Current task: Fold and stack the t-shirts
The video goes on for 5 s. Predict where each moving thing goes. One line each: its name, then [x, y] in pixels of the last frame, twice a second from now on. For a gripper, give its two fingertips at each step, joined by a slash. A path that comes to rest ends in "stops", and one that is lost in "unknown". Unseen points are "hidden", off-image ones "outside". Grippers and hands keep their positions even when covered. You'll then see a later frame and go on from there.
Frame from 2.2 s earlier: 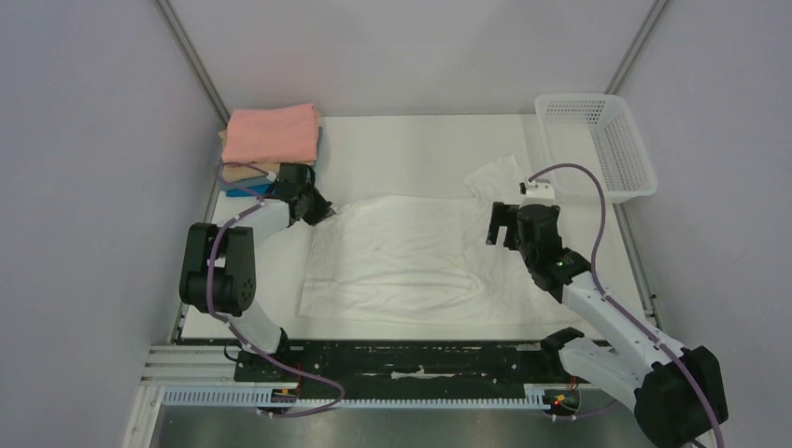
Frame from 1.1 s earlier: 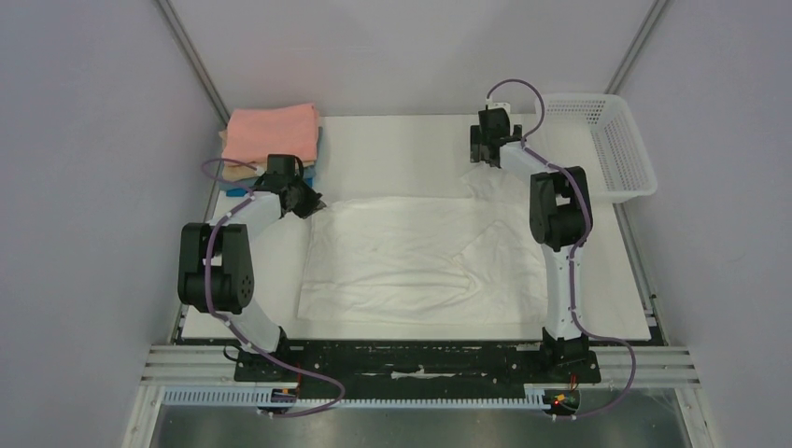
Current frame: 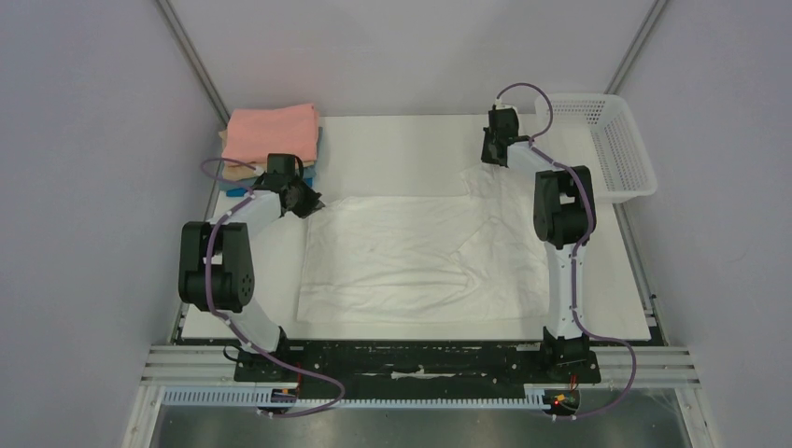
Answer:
white t-shirt: [427, 254] [426, 246] [424, 252] [424, 261] [424, 267] [424, 270] [424, 271] [424, 271] [415, 254] [408, 241] [410, 238]
robot's left gripper: [321, 205]/[321, 205] [320, 192]/[320, 192] [322, 203]/[322, 203] [318, 222]/[318, 222] [302, 229]/[302, 229] [304, 247]/[304, 247] [283, 261]/[301, 239] [333, 256]/[351, 239] [332, 266]/[352, 249] [374, 302]/[392, 285] [415, 301]/[435, 285]
robot's right gripper: [491, 158]/[493, 158] [496, 161]/[496, 161] [499, 184]/[500, 185] [515, 211]/[516, 211] [526, 233]/[527, 233] [528, 258]/[529, 258] [510, 277]/[547, 281] [489, 269]/[521, 275] [477, 224]/[507, 232] [418, 147]/[442, 150] [380, 134]/[400, 136]

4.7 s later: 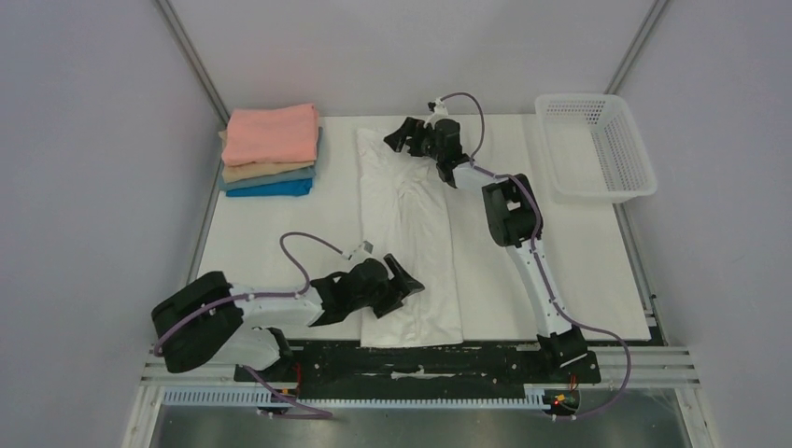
white t-shirt: [407, 239] [411, 237] [411, 236] [411, 236] [411, 236] [411, 236] [407, 225] [403, 209] [402, 199] stops
robot's left gripper: [401, 302]/[421, 286] [406, 299]/[428, 287] [377, 316]/[403, 311] [374, 345]/[388, 343] [385, 344]/[385, 344] [384, 341]/[384, 341] [387, 328]/[387, 328] [383, 267]/[383, 267] [378, 222]/[378, 222] [372, 210]/[372, 210] [372, 206]/[372, 206]
robot's right gripper: [387, 140]/[407, 141] [382, 131]/[404, 132] [442, 147]/[476, 142] [465, 261]/[496, 256] [469, 312]/[489, 305] [466, 333]/[472, 330] [465, 322]/[465, 322] [448, 259]/[449, 259] [444, 205]/[444, 205] [440, 195]/[440, 195] [442, 193]/[442, 193]

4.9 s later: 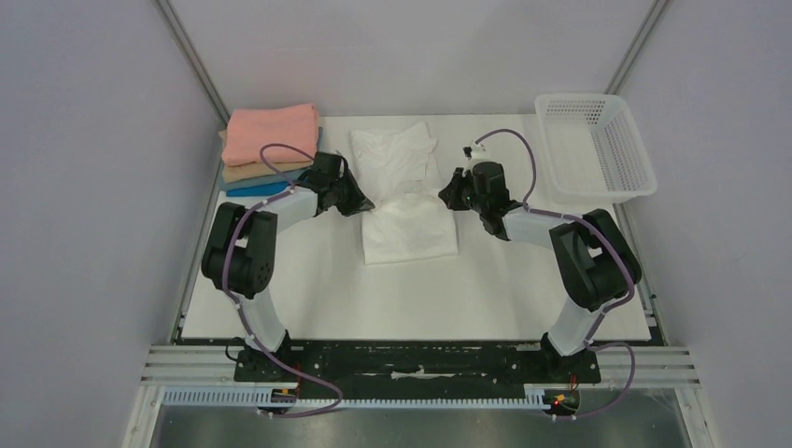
white t-shirt: [402, 194] [402, 194] [402, 194] [402, 194] [402, 194] [403, 195] [405, 209] [406, 243] [402, 235] [401, 217] [404, 213]
robot's left gripper: [372, 205]/[372, 205] [362, 207]/[379, 195] [355, 237]/[376, 225] [359, 262]/[371, 255] [370, 259]/[370, 259] [372, 258]/[372, 258] [373, 269]/[373, 269] [369, 319]/[369, 319] [376, 300]/[376, 300] [372, 244]/[372, 244] [357, 210]/[357, 210]
robot's right gripper: [441, 193]/[442, 193] [427, 186]/[453, 185] [441, 231]/[466, 226] [444, 251]/[466, 250] [445, 253]/[463, 253] [445, 250]/[455, 250] [454, 264]/[454, 263] [463, 319]/[463, 318] [455, 274]/[455, 274] [456, 218]/[457, 218] [450, 181]/[451, 180]

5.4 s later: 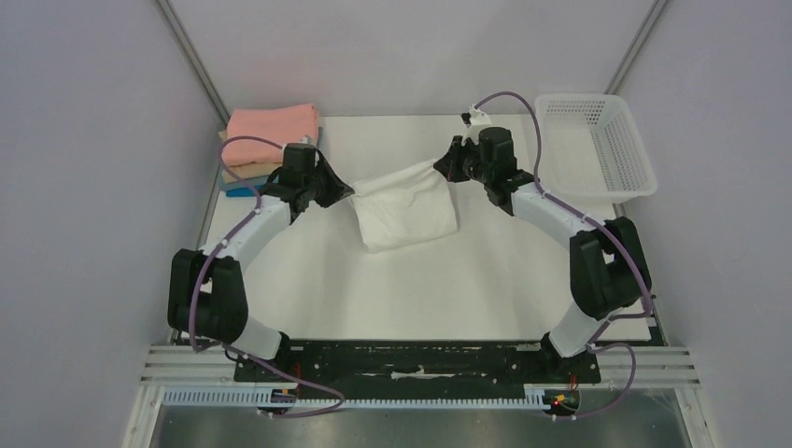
robot's left gripper: [351, 190]/[351, 190] [352, 180]/[352, 180] [358, 177]/[358, 177] [362, 165]/[362, 165] [360, 163]/[373, 152] [381, 166]/[400, 156] [378, 192]/[397, 182] [376, 208]/[397, 198] [382, 179]/[402, 169] [378, 176]/[398, 165] [361, 201]/[383, 190]
robot's right gripper: [438, 164]/[438, 164] [432, 158]/[432, 158] [435, 158]/[435, 158] [447, 158]/[447, 158] [440, 152]/[466, 156] [421, 158]/[443, 156] [415, 165]/[437, 167] [417, 164]/[439, 164] [427, 218]/[447, 216] [431, 211]/[453, 209] [473, 200]/[497, 203]

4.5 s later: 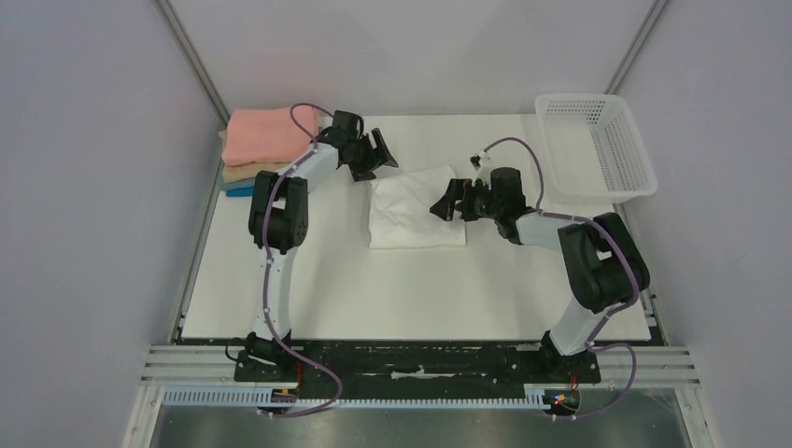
white t-shirt: [417, 209] [417, 209] [427, 206] [411, 194] [372, 171] [342, 143] [328, 124] [320, 108] [309, 100] [299, 103] [286, 114]
robot's left gripper: [377, 177]/[397, 165] [361, 205]/[384, 194] [394, 215]/[395, 214] [375, 193]/[375, 193] [341, 154]/[341, 154] [321, 117]/[321, 117] [314, 104]/[314, 104] [304, 88]/[304, 88] [290, 79]/[290, 79] [286, 80]/[286, 80] [263, 101]/[263, 101]
robot's right gripper: [431, 209]/[454, 206] [473, 202]/[498, 206] [479, 207]/[502, 209] [476, 216]/[495, 217] [503, 209]/[533, 209] [514, 212]/[548, 216] [517, 212]/[551, 218] stops

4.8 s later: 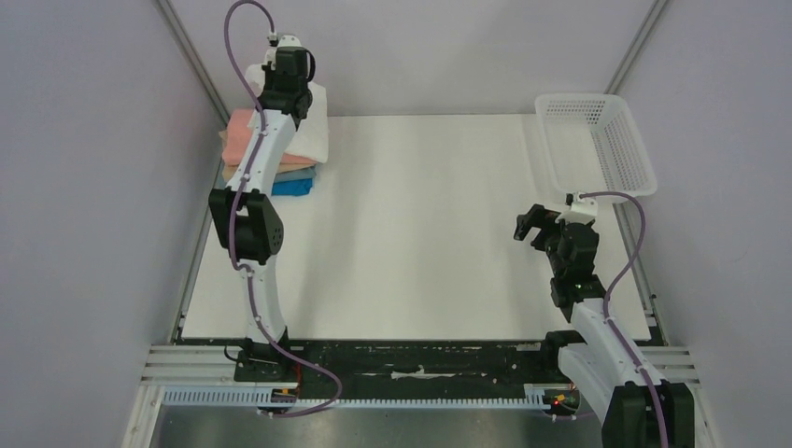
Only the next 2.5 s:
white t-shirt: [288, 113] [282, 118] [269, 120] [264, 125] stops
robot's left gripper: [270, 96]/[270, 96] [258, 112]/[258, 112] [237, 107]/[237, 107] [222, 114]/[246, 110] [263, 133]/[290, 122] [315, 244]/[342, 238]
robot's right gripper: [519, 216]/[553, 223] [516, 216]/[550, 223] [518, 214]/[553, 221] [520, 214]/[556, 221] [519, 213]/[555, 219] [515, 234]/[549, 240]

